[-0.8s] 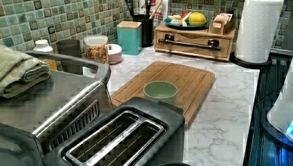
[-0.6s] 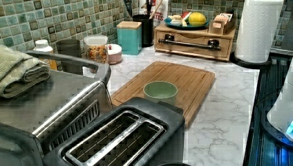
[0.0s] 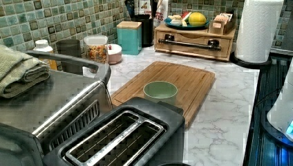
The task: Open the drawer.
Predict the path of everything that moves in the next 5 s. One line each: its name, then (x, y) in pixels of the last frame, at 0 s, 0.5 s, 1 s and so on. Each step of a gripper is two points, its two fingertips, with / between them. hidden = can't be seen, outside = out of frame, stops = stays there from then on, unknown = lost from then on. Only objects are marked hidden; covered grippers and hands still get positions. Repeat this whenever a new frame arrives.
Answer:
black robot gripper: (132, 19)/(152, 17) (152, 28)/(164, 25) (166, 33)/(174, 26) (174, 34)/(180, 26) (177, 37)/(183, 28) (179, 43)/(184, 33) (179, 48)/(185, 38) (178, 53)/(184, 42) (175, 58)/(182, 46) (174, 59)/(181, 47) (171, 61)/(179, 50)

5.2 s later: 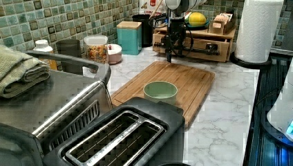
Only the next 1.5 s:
wooden drawer with black handle: (190, 46) (187, 50) (185, 52) (184, 53)
black robot gripper: (169, 62)/(179, 51) (162, 69)/(174, 59) (158, 71)/(172, 61) (155, 72)/(170, 63)

